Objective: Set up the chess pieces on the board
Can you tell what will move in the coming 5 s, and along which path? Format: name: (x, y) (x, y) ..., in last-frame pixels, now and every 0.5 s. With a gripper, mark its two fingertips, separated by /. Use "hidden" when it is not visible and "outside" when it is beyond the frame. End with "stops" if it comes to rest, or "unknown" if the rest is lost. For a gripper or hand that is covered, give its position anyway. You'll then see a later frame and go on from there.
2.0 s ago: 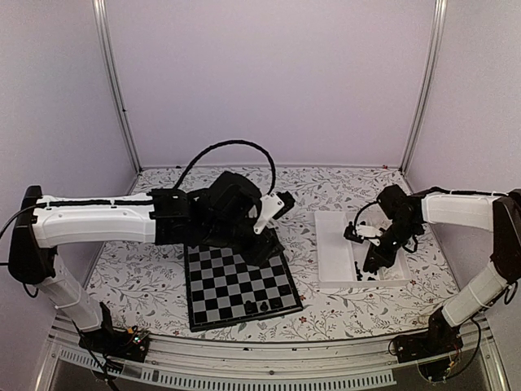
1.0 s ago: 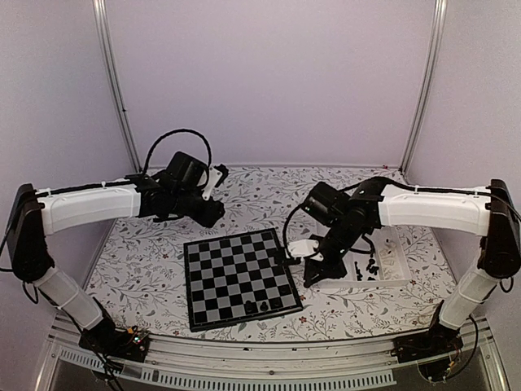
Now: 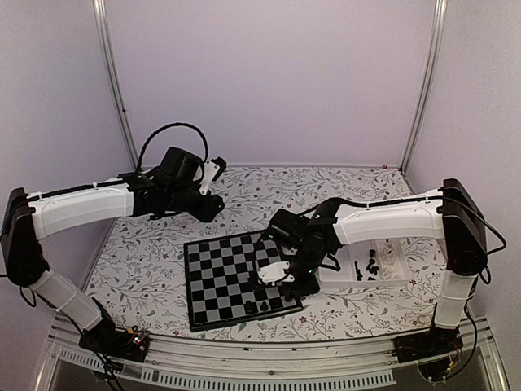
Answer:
black chess pawn: (371, 262) (371, 262) (371, 262) hidden hidden (370, 267) (368, 261) (365, 251) (311, 253) (271, 282) (270, 288)
robot's left gripper: (207, 197)/(223, 207) (208, 198)/(223, 207) (208, 198)/(224, 208) (209, 198)/(224, 208) (211, 200)/(226, 210) (211, 203)/(226, 213) (212, 205)/(227, 215) (212, 205)/(227, 216) (208, 203)/(224, 213) (193, 184)/(211, 194) (193, 184)/(210, 193)
robot's right gripper: (287, 299)/(287, 296) (288, 301)/(286, 296) (300, 278)/(298, 267) (364, 263)/(366, 256) (374, 263)/(376, 258) (374, 269)/(376, 263) (373, 268)/(374, 267) (368, 250)/(368, 249) (314, 253)/(314, 251) (271, 281)/(271, 279) (273, 288)/(272, 286)

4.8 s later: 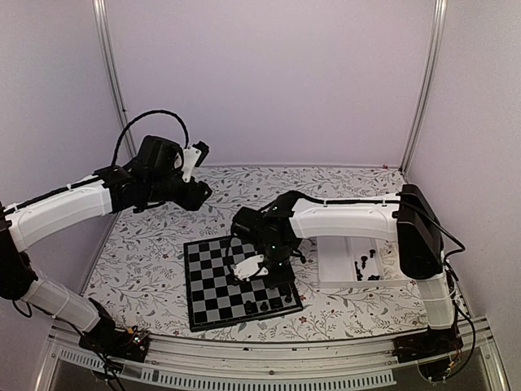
black chess bishop: (364, 261) (366, 261) (365, 261) (364, 261) (364, 261) (364, 261) (362, 262) (362, 258) (362, 242) (359, 236) (358, 235)
robot's left gripper: (193, 184)/(210, 193) (193, 184)/(210, 193) (194, 184)/(211, 194) (200, 190)/(216, 200) (232, 212)/(244, 223) (243, 221)/(254, 233) (248, 227)/(259, 239) (272, 227)/(283, 240) (322, 218)/(336, 233) (349, 226)/(360, 240) (355, 226)/(362, 236)
robot's right gripper: (273, 286)/(272, 285) (272, 292)/(272, 290) (274, 294)/(272, 288) (284, 254)/(282, 243) (365, 252)/(367, 246) (365, 256)/(367, 249) (363, 258)/(365, 255) (367, 257)/(368, 256) (367, 237)/(367, 236) (363, 232)/(363, 232) (362, 231)/(363, 231)

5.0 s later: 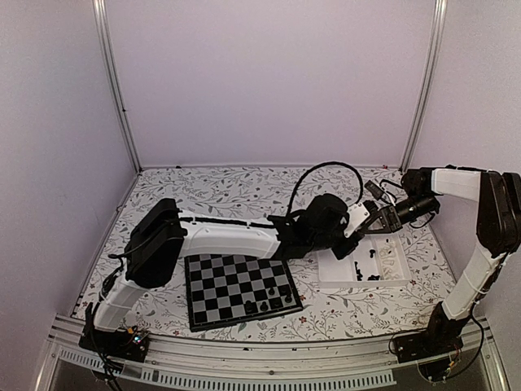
black chess bishop: (358, 235) (358, 235) (315, 241) hidden (227, 306) (225, 310) stops
robot's left gripper: (355, 227)/(362, 236) (355, 230)/(357, 232) (321, 231)/(322, 233) (239, 286)/(241, 289) (228, 300)/(230, 302) (223, 309)/(225, 312) (226, 309)/(227, 312) (223, 307)/(228, 314) (217, 246)/(246, 268) (245, 146)/(278, 130) (249, 141)/(277, 112)
robot's right gripper: (362, 231)/(363, 231) (362, 231)/(363, 231) (366, 219)/(373, 209) (373, 191)/(390, 176) (366, 212)/(378, 197) (361, 221)/(370, 206) (359, 225)/(368, 210) stops

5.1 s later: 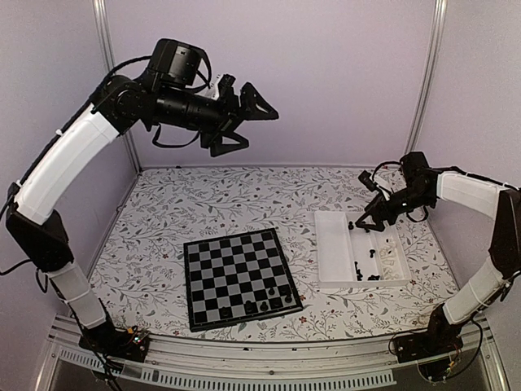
black chess knight: (359, 275) (359, 275) (359, 275) (360, 275) (360, 275) (366, 266) (366, 267) (367, 266) (369, 234) (366, 222) (367, 221)
robot's left gripper: (248, 144)/(277, 116) (185, 167)/(216, 178) (206, 153)/(228, 160) (242, 173)/(261, 184) (242, 174)/(261, 184) (243, 176)/(262, 188) (245, 179)/(264, 190) (247, 182)/(266, 194) (309, 197)/(328, 212) (351, 209)/(370, 223) (353, 208)/(371, 219)
robot's right gripper: (357, 225)/(366, 211) (366, 218)/(374, 208) (369, 247)/(372, 238) (361, 280)/(363, 268) (361, 272)/(364, 263) (366, 265)/(369, 257) (363, 264)/(367, 257) (364, 264)/(366, 262) (366, 230)/(367, 229) (360, 217)/(360, 218) (360, 213)/(360, 214)

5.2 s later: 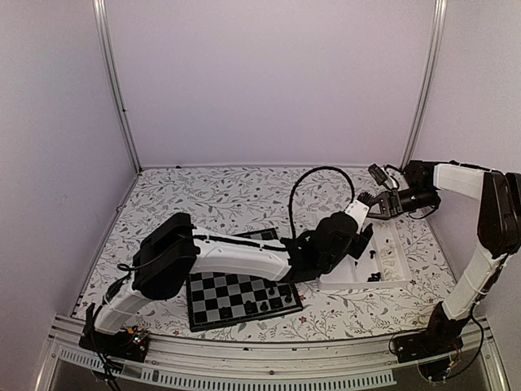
black chess knight: (367, 220) (366, 220) (354, 217) (321, 216) (302, 233) (302, 244) (302, 244) (297, 237) (297, 234) (295, 233) (288, 234)
robot's left gripper: (352, 214)/(369, 224) (357, 213)/(365, 217) (355, 220)/(358, 222) (313, 203)/(314, 205) (300, 244)/(301, 245) (300, 249)/(301, 250) (301, 250)/(302, 250) (290, 247)/(294, 252) (294, 227)/(297, 231) stops
robot's right gripper: (360, 213)/(360, 213) (361, 212)/(361, 213) (362, 213)/(361, 215) (370, 216)/(374, 203) (337, 237)/(332, 212) (316, 257)/(309, 236) (304, 254)/(301, 244) (303, 245)/(302, 239) (301, 245)/(300, 239) stops

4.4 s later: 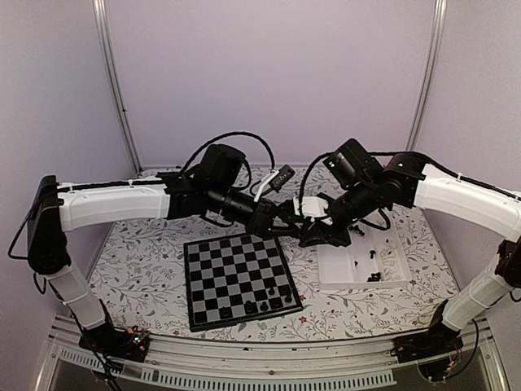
black chess knight: (296, 233) (289, 234) (282, 235) (243, 247) (209, 296) (207, 309) (212, 314) stops
robot's left gripper: (294, 228)/(298, 231) (295, 230)/(297, 232) (292, 233)/(293, 233) (237, 246)/(239, 247) (205, 298)/(206, 300) (207, 310)/(209, 312) (212, 315)/(213, 316) (208, 312)/(214, 318) (210, 294)/(220, 307) (248, 233)/(261, 245) (264, 237)/(276, 248)
robot's right gripper: (301, 244)/(300, 238) (301, 241)/(300, 235) (302, 246)/(300, 227) (357, 223)/(369, 197) (363, 214)/(379, 194) (362, 220)/(376, 198) (361, 222)/(375, 201) (360, 225)/(373, 204) (360, 222)/(374, 201) (358, 219)/(365, 211) (356, 228)/(361, 222)

